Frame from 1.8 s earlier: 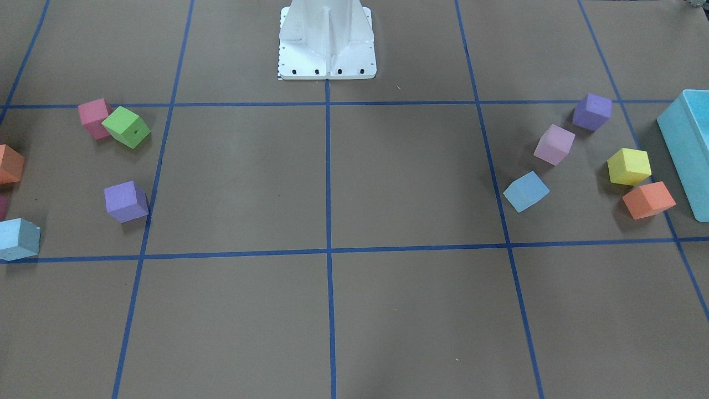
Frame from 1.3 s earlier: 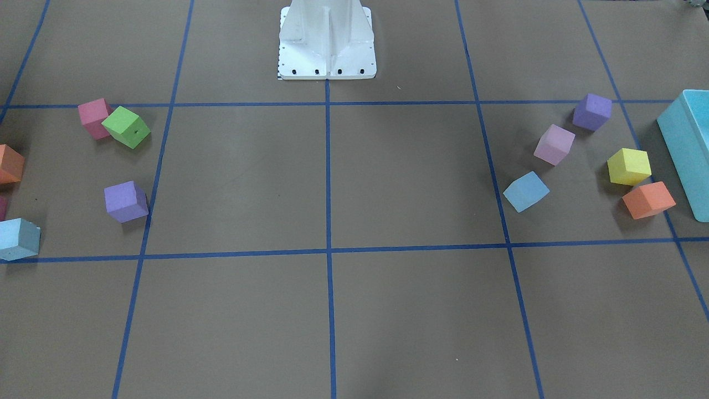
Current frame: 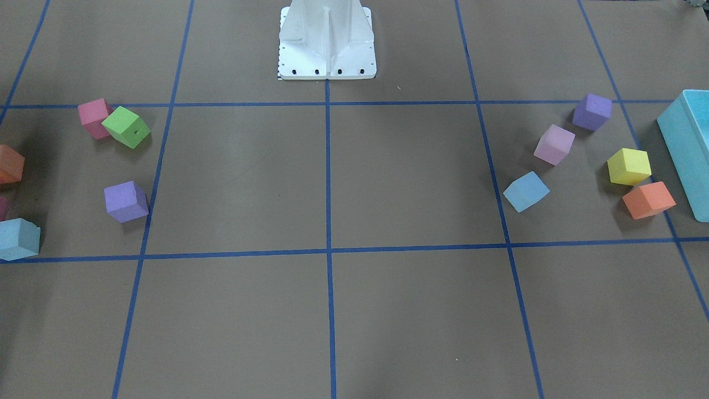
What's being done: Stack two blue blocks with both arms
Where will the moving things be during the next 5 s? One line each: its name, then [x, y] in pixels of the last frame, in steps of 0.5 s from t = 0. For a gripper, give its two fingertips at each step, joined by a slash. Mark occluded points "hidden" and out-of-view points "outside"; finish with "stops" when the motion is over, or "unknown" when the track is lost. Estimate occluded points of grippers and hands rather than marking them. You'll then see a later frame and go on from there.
light blue block: [18, 239] [18, 239] [18, 239] [18, 239] [18, 239] [18, 239] [18, 239] [18, 239] [16, 241] [15, 245] [32, 243]
robot's right gripper: outside [28, 221]/outside [24, 219]/outside [15, 223]/outside [18, 225]/outside [26, 227]/outside [27, 229]/outside [29, 231]/outside [29, 234]/outside [23, 239]/outside [25, 244]/outside

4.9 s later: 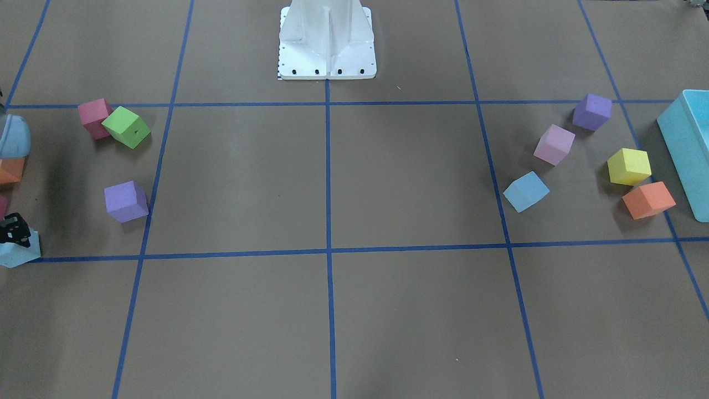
light blue block: [18, 247] [87, 226] [157, 205] [226, 183] [277, 174] [316, 166] [324, 162] stops
robot's left gripper: outside outside outside outside [705, 199]/[662, 194] [619, 206]/[581, 210] [591, 204]/[556, 211] [582, 203]/[547, 210] [583, 198]/[549, 207] [575, 181]/[544, 193] [555, 189]/[524, 201]
robot's right gripper: [25, 243]/outside [30, 242]/outside [152, 199]/[120, 205] [267, 177]/[240, 180] [304, 176]/[280, 178] [330, 167]/[306, 168] [338, 163]/[314, 162] [340, 163]/[312, 163] [337, 171]/[298, 172] [291, 189]/[249, 194] [263, 196]/[220, 204]

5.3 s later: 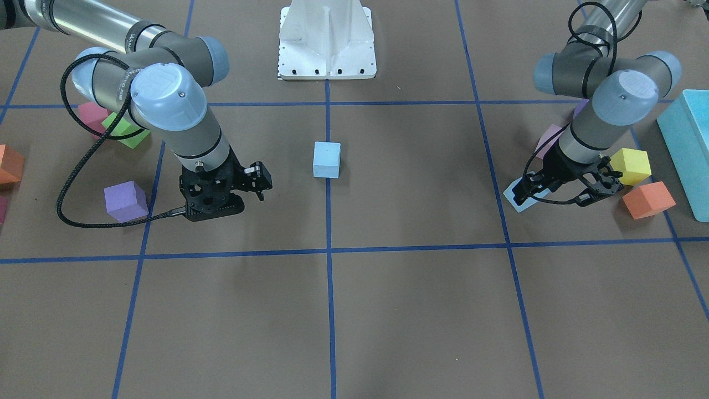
light blue block: [526, 192] [526, 192] [526, 192] [526, 192] [526, 192] [525, 193] [514, 193] [503, 194] [465, 185] [396, 166] [365, 155]
robot's left gripper: [550, 190]/[518, 202] [545, 188]/[513, 200] [542, 188]/[511, 199] [544, 189]/[512, 200] [544, 190]/[512, 200] [542, 192]/[513, 200] [537, 194]/[516, 201] [527, 195]/[506, 201] [476, 195]/[451, 199] [402, 175]/[376, 174] [360, 152]/[334, 147]
robot's right gripper: [259, 198]/[216, 206] [246, 203]/[201, 212] [121, 232]/[67, 246] outside outside outside outside outside outside stops

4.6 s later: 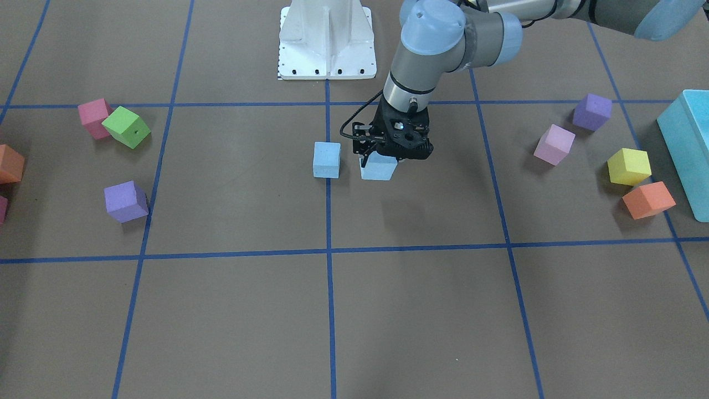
light blue block: [380, 162] [361, 152] [341, 143] [335, 143] [332, 146] [330, 150] [328, 149] stops
robot's left gripper: [391, 170]/[365, 167] [356, 149]/[331, 144] [344, 151]/[319, 146] [340, 157]/[315, 152] [343, 159]/[318, 155] [343, 160]/[318, 156] [342, 157]/[317, 154] [340, 155]/[315, 151] [338, 153]/[313, 150] [338, 153]/[312, 150] [344, 152]/[308, 148]

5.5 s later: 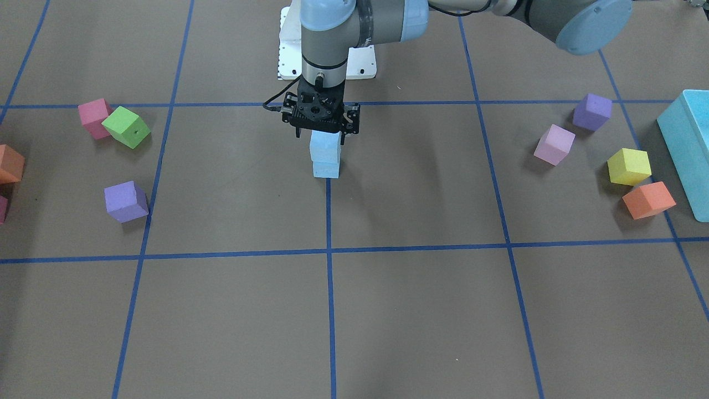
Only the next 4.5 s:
robot's left gripper: [340, 143]/[300, 136] [391, 144]/[343, 133] [604, 168]/[550, 153] outside/[692, 163] outside outside stops

